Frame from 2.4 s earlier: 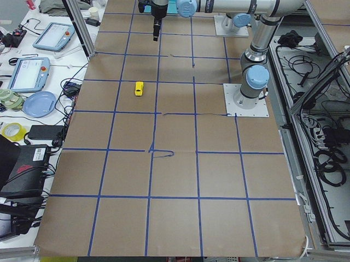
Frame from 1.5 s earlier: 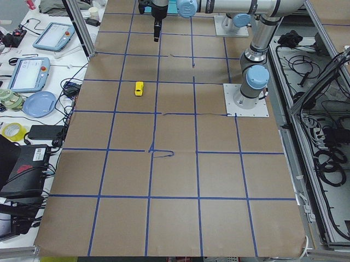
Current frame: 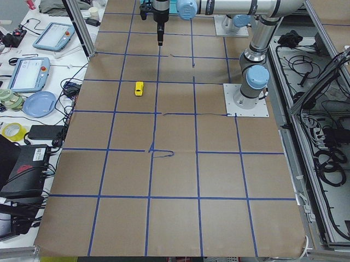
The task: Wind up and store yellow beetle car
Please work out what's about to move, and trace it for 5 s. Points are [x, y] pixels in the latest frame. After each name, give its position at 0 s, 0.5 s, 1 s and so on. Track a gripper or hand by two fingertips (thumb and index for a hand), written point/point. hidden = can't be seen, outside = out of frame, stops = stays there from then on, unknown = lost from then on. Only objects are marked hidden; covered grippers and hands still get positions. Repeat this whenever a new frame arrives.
human hand: outside outside outside outside outside outside outside outside outside [2, 25]/[6, 24] [12, 20]/[18, 24]
robot's left gripper: [161, 46]/[161, 35] [160, 46]/[161, 35] [157, 49]/[156, 37] [158, 59]/[149, 50] [154, 70]/[141, 64] [149, 78]/[135, 74] [146, 83]/[133, 81] [146, 86]/[133, 85] [146, 87]/[134, 86] [140, 86]/[133, 85] [141, 80]/[135, 79]

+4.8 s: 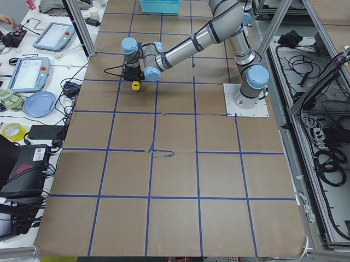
yellow beetle toy car: [136, 83] [138, 83] [140, 83] [139, 86] [139, 90] [139, 93] [139, 96] [142, 84] [144, 67] [148, 42] hidden
human hand: [10, 23]/[16, 27] [15, 16]/[21, 21] [19, 11]/[24, 17] stops
robot's left gripper: [140, 82]/[134, 81] [142, 79]/[136, 79] [144, 80]/[137, 80] [143, 84]/[136, 84] [142, 88]/[136, 88] [143, 92]/[136, 92] [143, 94]/[137, 94] [143, 91]/[132, 90] [143, 86]/[132, 82] [145, 72]/[136, 63] [150, 59]/[147, 49]

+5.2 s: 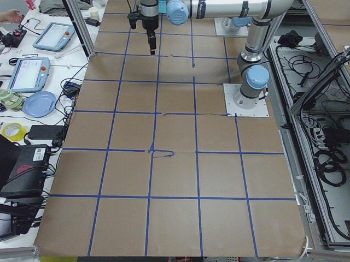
robot's left gripper: [152, 56]/[150, 46] [157, 50]/[156, 40] [160, 49]/[161, 38] [164, 46]/[166, 35] [166, 46]/[168, 35] stops
robot's right gripper: outside outside outside outside outside outside outside outside outside [157, 6]/[145, 6] [154, 11]/[144, 11]

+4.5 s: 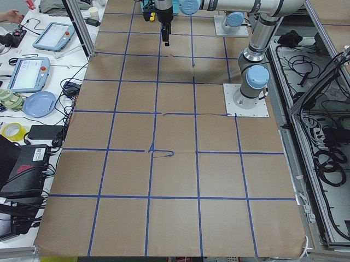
robot's right gripper: [157, 6]/[146, 5] [154, 10]/[144, 11] [158, 12]/[147, 13] [159, 14]/[150, 15] [156, 14]/[151, 14] [153, 10]/[148, 9] [153, 1]/[148, 1] outside outside [166, 0]/[161, 0] [168, 0]/[160, 0]

